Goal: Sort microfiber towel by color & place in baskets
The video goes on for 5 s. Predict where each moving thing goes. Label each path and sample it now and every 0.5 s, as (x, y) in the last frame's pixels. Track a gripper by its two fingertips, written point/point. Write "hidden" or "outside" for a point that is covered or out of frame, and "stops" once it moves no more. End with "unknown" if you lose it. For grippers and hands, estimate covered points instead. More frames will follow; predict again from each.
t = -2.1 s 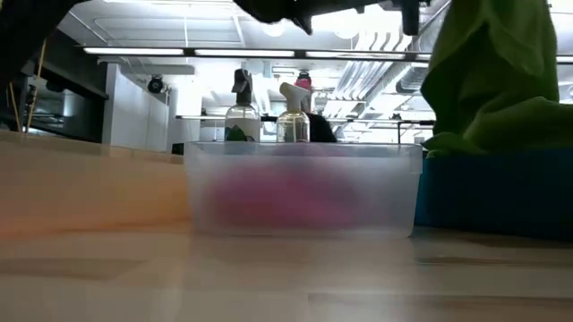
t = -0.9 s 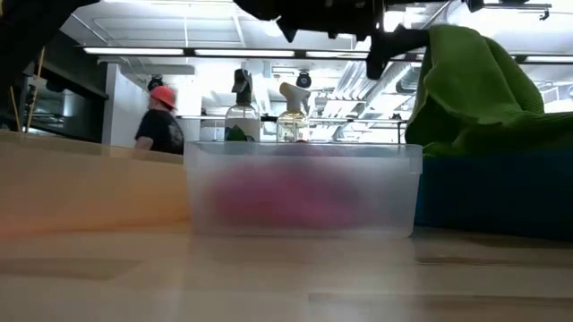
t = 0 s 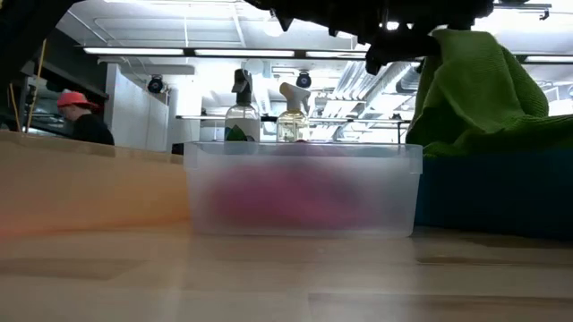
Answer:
green microfiber towel: (489, 116) (498, 127) (510, 150) (517, 171) (519, 174) (519, 167) (519, 161) stops
robot's left gripper: (448, 47)/(460, 21) (377, 50)/(380, 27) (291, 42)/(292, 21) (250, 23)/(253, 3) (246, 22)/(249, 1) (202, 78)/(213, 69) (154, 163)/(169, 163) (153, 196)/(167, 199) (154, 203)/(154, 203) (170, 101)/(170, 101) outside
robot's right gripper: (409, 45)/(419, 72) (447, 73)/(456, 92) (492, 129)/(499, 148) (517, 162)/(527, 175) (479, 142)/(487, 158) (415, 67)/(428, 85) (413, 79)/(427, 95) (413, 79)/(428, 95) (410, 77)/(425, 94) (407, 76)/(421, 92) (407, 77)/(419, 91)

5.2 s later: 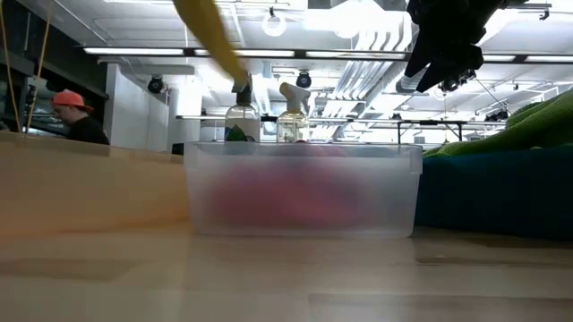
yellow microfiber towel: (204, 20) (137, 53) (91, 100) (85, 161) (104, 179) stops
robot's left gripper: outside outside (84, 51)/(84, 51) (96, 104)/(96, 104) (122, 154)/(120, 154) (87, 111)/(69, 87) outside outside outside outside outside

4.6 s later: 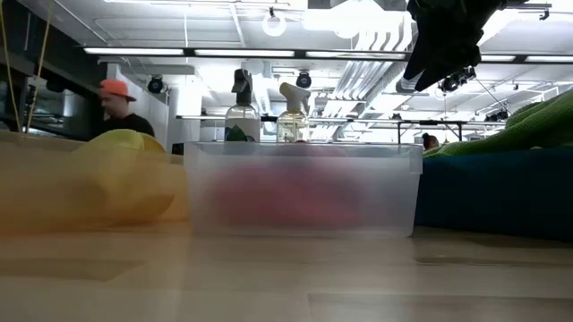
yellow microfiber towel: hidden (111, 85) (96, 135) (88, 155) (96, 151) (123, 131) (102, 160) (92, 168) stops
robot's left gripper: outside (116, 2)/(116, 2) (118, 99)/(118, 99) (90, 135)/(90, 135) (120, 124)/(120, 124) (142, 86)/(142, 86) (54, 167)/(54, 167) (36, 194)/(34, 194) (58, 107)/(46, 93) (159, 65)/(168, 50) (201, 40)/(212, 23)
robot's right gripper: (406, 79)/(417, 90) (406, 79)/(417, 90) (403, 79)/(417, 89) (407, 83)/(423, 92) (405, 82)/(422, 90) (405, 82)/(421, 89) (405, 82)/(421, 89) (405, 81)/(421, 88) (404, 91)/(424, 99) (442, 166)/(467, 168) (444, 179)/(470, 179)

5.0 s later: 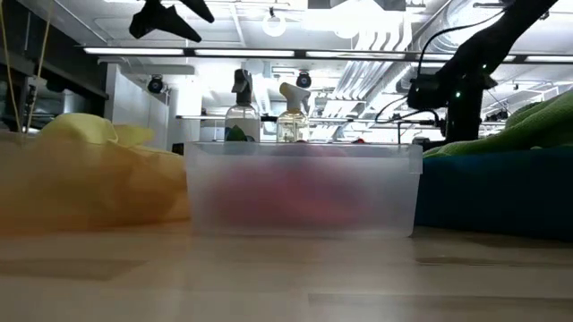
yellow microfiber towel: (91, 164) (91, 164) (91, 164) (91, 164) (91, 164) (91, 165) (91, 166) (91, 166) (91, 166) (93, 168) (100, 172)
yellow microfiber towel: hidden hidden hidden (368, 80) (259, 57) (175, 83) (91, 109) (120, 118) (125, 118) (127, 140) (136, 146)
robot's left gripper: (201, 40)/(212, 23) (202, 38)/(213, 20) (200, 32)/(210, 14) (203, 5)/outside (203, 11)/outside (199, 7)/outside (199, 6)/outside (199, 6)/outside (197, 4)/outside outside outside
robot's right gripper: (444, 179)/(470, 179) (442, 202)/(467, 200) (445, 209)/(447, 209) (380, 66)/(380, 67) (287, 14)/(287, 14) outside (100, 100)/(101, 102) (131, 97)/(148, 124) (173, 55)/(180, 73) (121, 97)/(121, 98) (130, 98)/(131, 98)

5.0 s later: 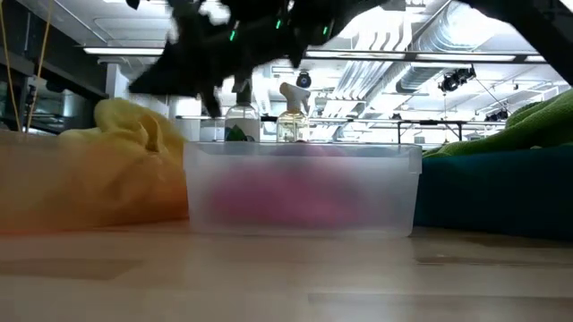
robot's left gripper: outside outside (200, 9)/outside outside outside outside outside (157, 19)/(157, 19) (156, 49)/(156, 49) stops
robot's right gripper: (130, 98)/(131, 98) (224, 72)/(224, 72) (338, 74)/(338, 74) (404, 63)/(404, 63) (409, 53)/(409, 53) (409, 53)/(409, 53) (406, 51)/(406, 51) (406, 51)/(406, 51) (409, 46)/(409, 46) (416, 43)/(416, 43) (448, 51)/(448, 51)

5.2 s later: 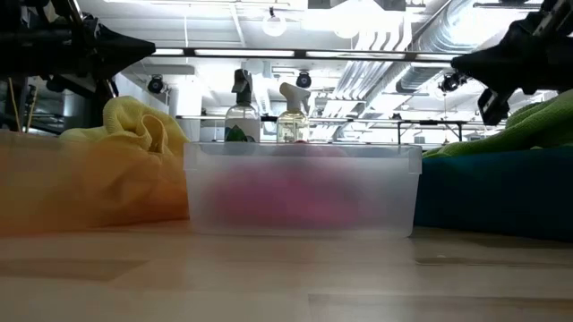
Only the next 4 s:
robot's left gripper: (156, 49)/(156, 49) (157, 52)/(157, 52) (157, 52)/(156, 52) (148, 42)/(148, 42) (148, 53)/(148, 53) (149, 78)/(149, 78) stops
robot's right gripper: (452, 62)/(452, 62) (449, 84)/(449, 84) (451, 73)/(451, 73) stops

